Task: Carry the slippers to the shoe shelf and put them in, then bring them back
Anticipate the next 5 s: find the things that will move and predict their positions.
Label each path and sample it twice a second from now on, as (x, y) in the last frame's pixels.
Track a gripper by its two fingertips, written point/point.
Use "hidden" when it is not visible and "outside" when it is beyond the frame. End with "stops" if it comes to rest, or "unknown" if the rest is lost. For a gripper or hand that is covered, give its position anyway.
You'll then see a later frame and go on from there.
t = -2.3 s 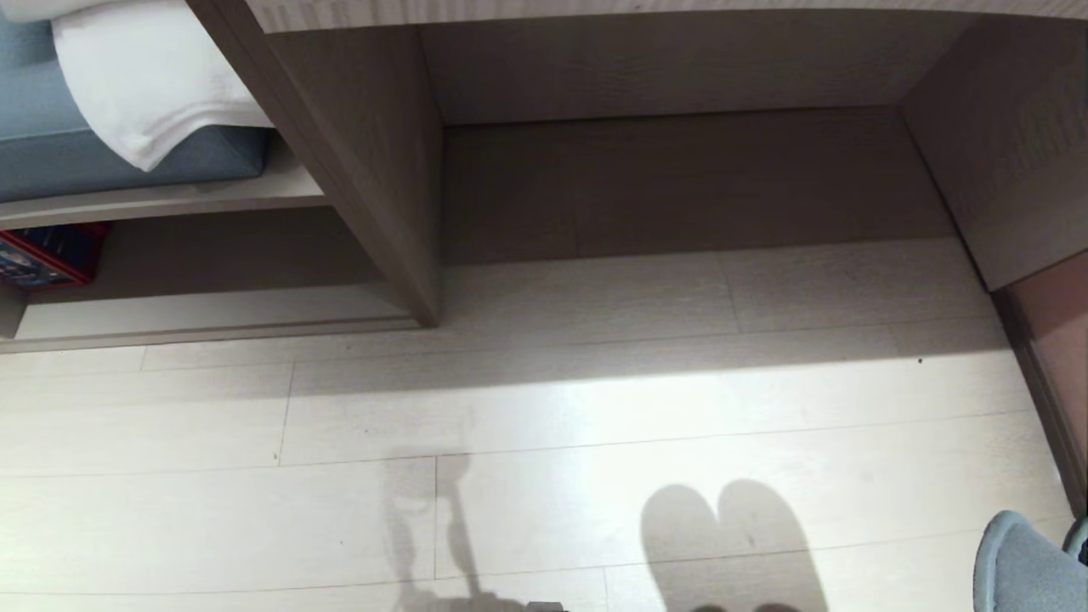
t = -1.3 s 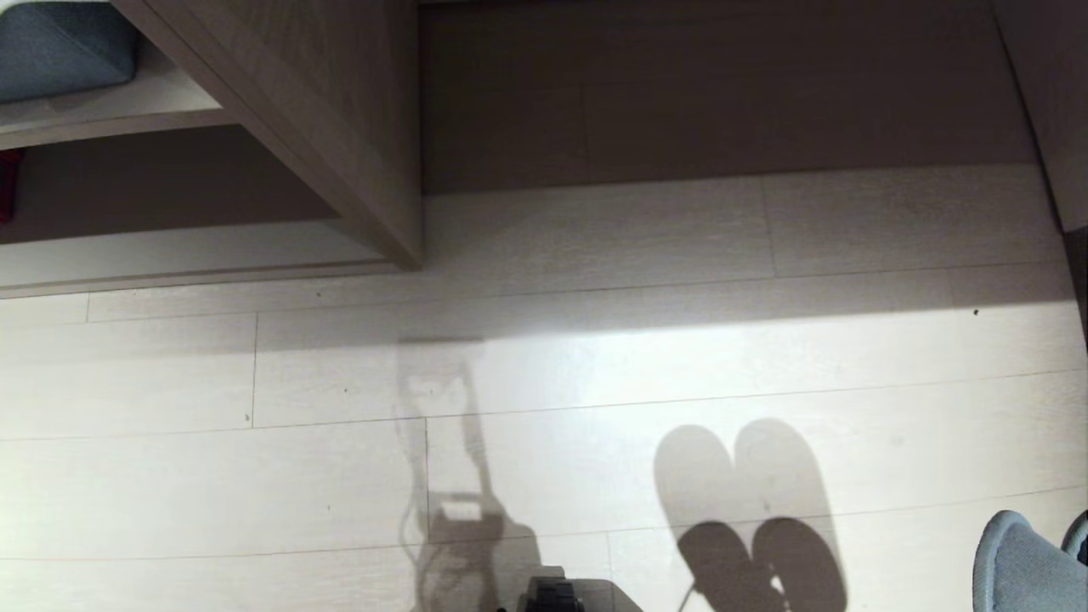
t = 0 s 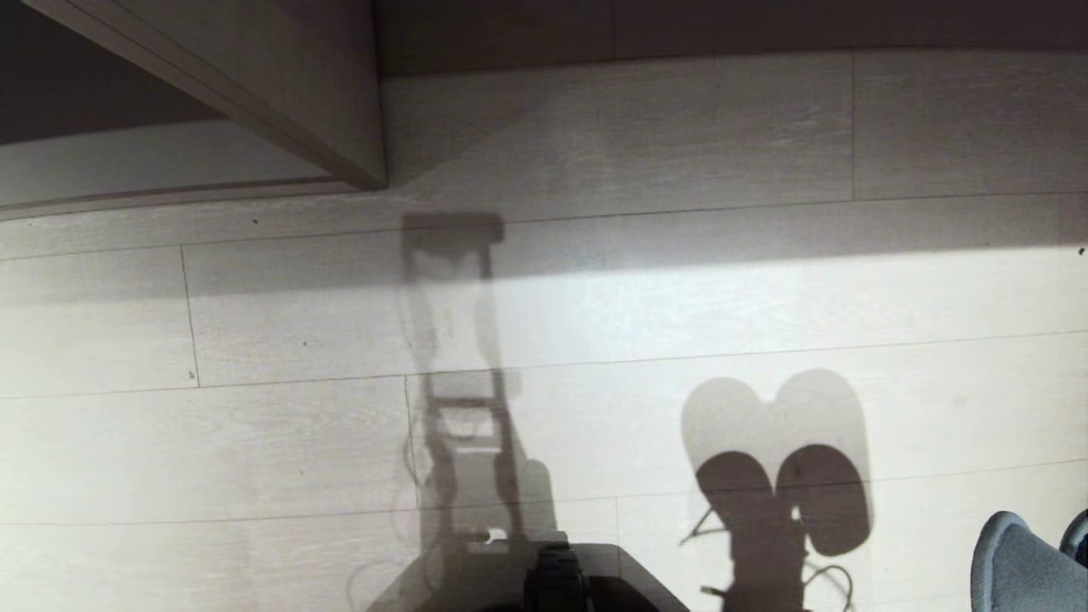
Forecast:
left grey slipper: (1035, 581) (1029, 493) (889, 350) (825, 302) (787, 283) (762, 280) (751, 289) (753, 297) stops
right grey slipper: (1078, 542) hidden (986, 352) (913, 309) (877, 295) (859, 296) (856, 317) (863, 347) (862, 362) (864, 391) (864, 359)
robot's right gripper: outside outside (902, 315)/(905, 315) (841, 263)/(844, 264) (822, 259)/(825, 260) (790, 258)/(830, 266) (778, 285)/(835, 295) (777, 307)/(843, 317) (766, 337)/(834, 342) (768, 375)/(839, 375) (769, 340)/(841, 342)

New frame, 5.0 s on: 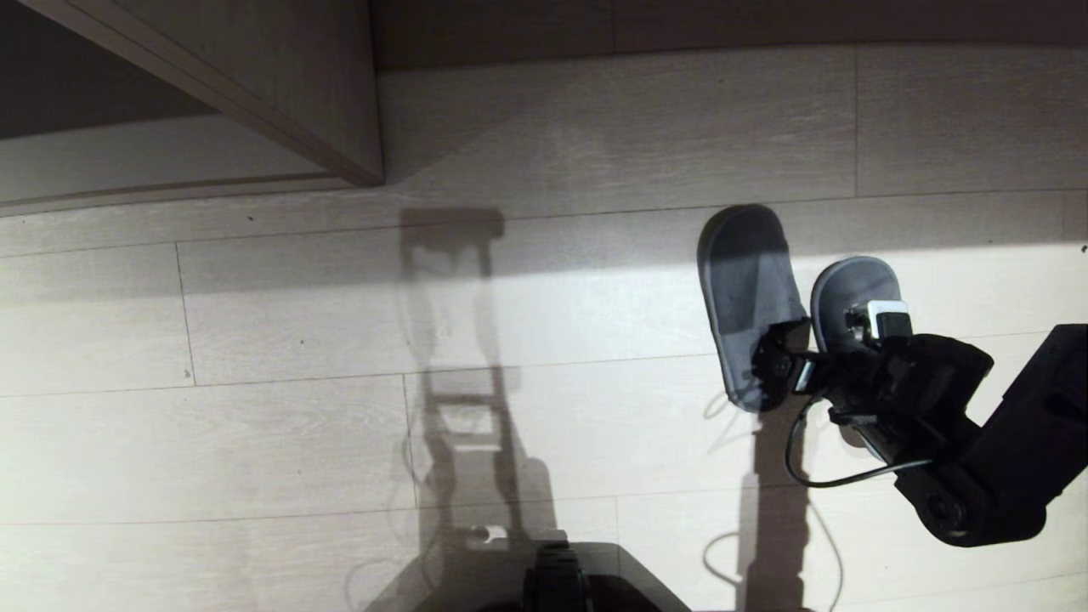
left grey slipper: (753, 306) (744, 287) (741, 287) (742, 288) (743, 289) (743, 289) (742, 288) (741, 287) (740, 287) stops
right grey slipper: (864, 359) (855, 336) (867, 343) (862, 337) (843, 325) (835, 316) (835, 316) (835, 316) (831, 314) (821, 307) (812, 301)
robot's right gripper: (769, 340)/(841, 342) (754, 313)/(825, 314) (764, 312)/(840, 310) (768, 319)/(852, 318) (772, 317)/(860, 311) (759, 347)/(843, 339) (781, 319)/(869, 310) (902, 291)/(934, 293) (921, 310)/(924, 310) (873, 313)/(875, 313) (845, 303)/(847, 303)

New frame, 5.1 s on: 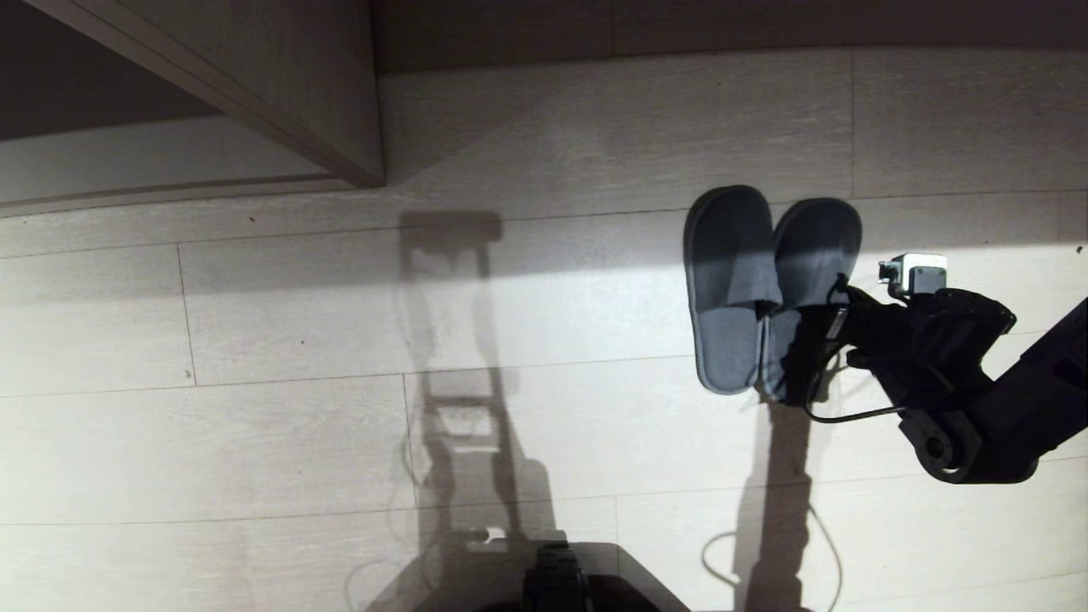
left grey slipper: (731, 287) (712, 285) (705, 284) (705, 284) (705, 284) (705, 284) (705, 284) (701, 289) (688, 308) (673, 332) (662, 356)
right grey slipper: (809, 299) (789, 297) (784, 297) (784, 297) (784, 297) (784, 297) (784, 297) (778, 301) (759, 319) (739, 341) (723, 364)
robot's right gripper: (835, 301)/(837, 302) (829, 295)/(831, 295) (868, 296)/(870, 296) (929, 304)/(932, 304) (1078, 330)/(1081, 330) outside outside stops

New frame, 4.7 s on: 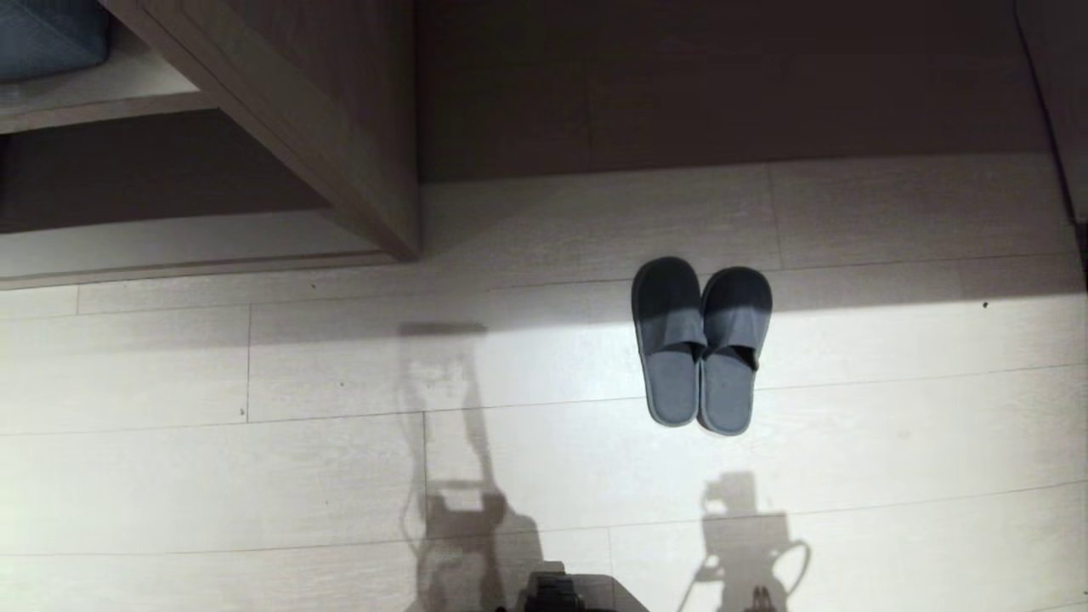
left grey slipper: (668, 340) (659, 364) (651, 386) (644, 409) (639, 433) (635, 457) (632, 483) (630, 508) (629, 534) (644, 547) (662, 558)
right grey slipper: (733, 348) (718, 372) (708, 395) (698, 417) (690, 440) (684, 463) (681, 488) (679, 513) (677, 539) (691, 553) (708, 565)

